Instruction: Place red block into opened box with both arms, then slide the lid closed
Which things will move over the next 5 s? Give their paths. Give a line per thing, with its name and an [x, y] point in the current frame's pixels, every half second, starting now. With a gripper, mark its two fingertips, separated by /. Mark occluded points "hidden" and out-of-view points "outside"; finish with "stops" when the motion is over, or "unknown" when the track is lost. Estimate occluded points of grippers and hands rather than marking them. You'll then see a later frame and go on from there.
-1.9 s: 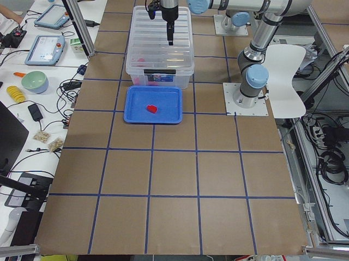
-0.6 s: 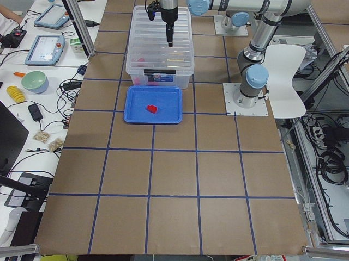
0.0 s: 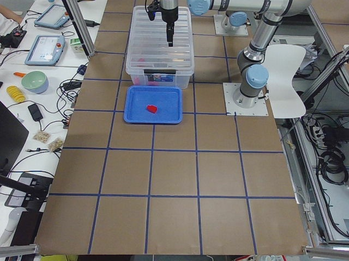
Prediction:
red block: [152, 109] [152, 109] [152, 109] [152, 109] [152, 109] [152, 109] [152, 109] [151, 108] [150, 107] [148, 106] [144, 93]
clear ribbed plastic lid: [161, 39] [161, 39] [161, 36] [161, 32] [161, 28] [161, 23] [162, 18] [162, 15] stops
robot's left gripper: [171, 47]/[172, 36] [170, 48]/[171, 37] [163, 67]/[165, 54] [154, 85]/[159, 72] [148, 96]/[154, 84] [147, 106]/[153, 94] [148, 113]/[154, 101] [148, 115]/[153, 103] [149, 115]/[153, 105] [148, 111]/[150, 107] [140, 99]/[143, 95]
robot's right gripper: [157, 6]/outside [157, 10]/[157, 3] [156, 10]/[157, 2] [156, 6]/outside [157, 2]/outside outside outside outside outside outside outside

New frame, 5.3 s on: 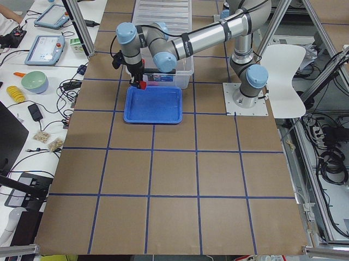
red block: [141, 85] [147, 75] [153, 65] [158, 59] [159, 65] hidden hidden hidden hidden hidden hidden
robot's left gripper: [140, 84]/[142, 80] [147, 57]/[147, 53] [155, 54]/[156, 50] [158, 63]/[159, 60] [159, 69]/[160, 65] [160, 72]/[160, 68] [162, 74]/[162, 70] [162, 75]/[162, 72] [162, 76]/[162, 71] [160, 75]/[161, 66] [157, 68]/[158, 58]

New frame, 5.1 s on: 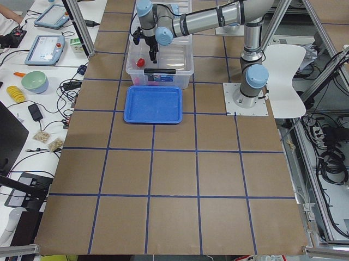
clear ribbed plastic lid: [162, 14] [162, 14] [162, 14] [162, 14] [162, 14] [162, 17] [162, 22] [161, 29] [161, 36] stops
robot's left gripper: [156, 64]/[157, 54] [158, 50]/[160, 40] [166, 42]/[167, 32] [168, 42]/[168, 31] [172, 45]/[172, 34] [175, 46]/[174, 34] stops
robot's right gripper: outside outside outside outside outside outside outside [164, 3]/outside [163, 6]/outside [162, 6]/outside [159, 0]/outside

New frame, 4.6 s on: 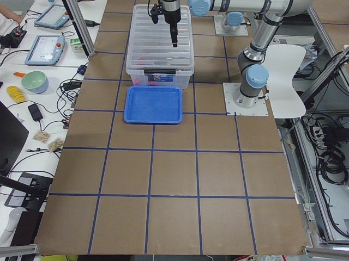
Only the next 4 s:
robot's right gripper: [162, 6]/outside outside outside outside outside stops

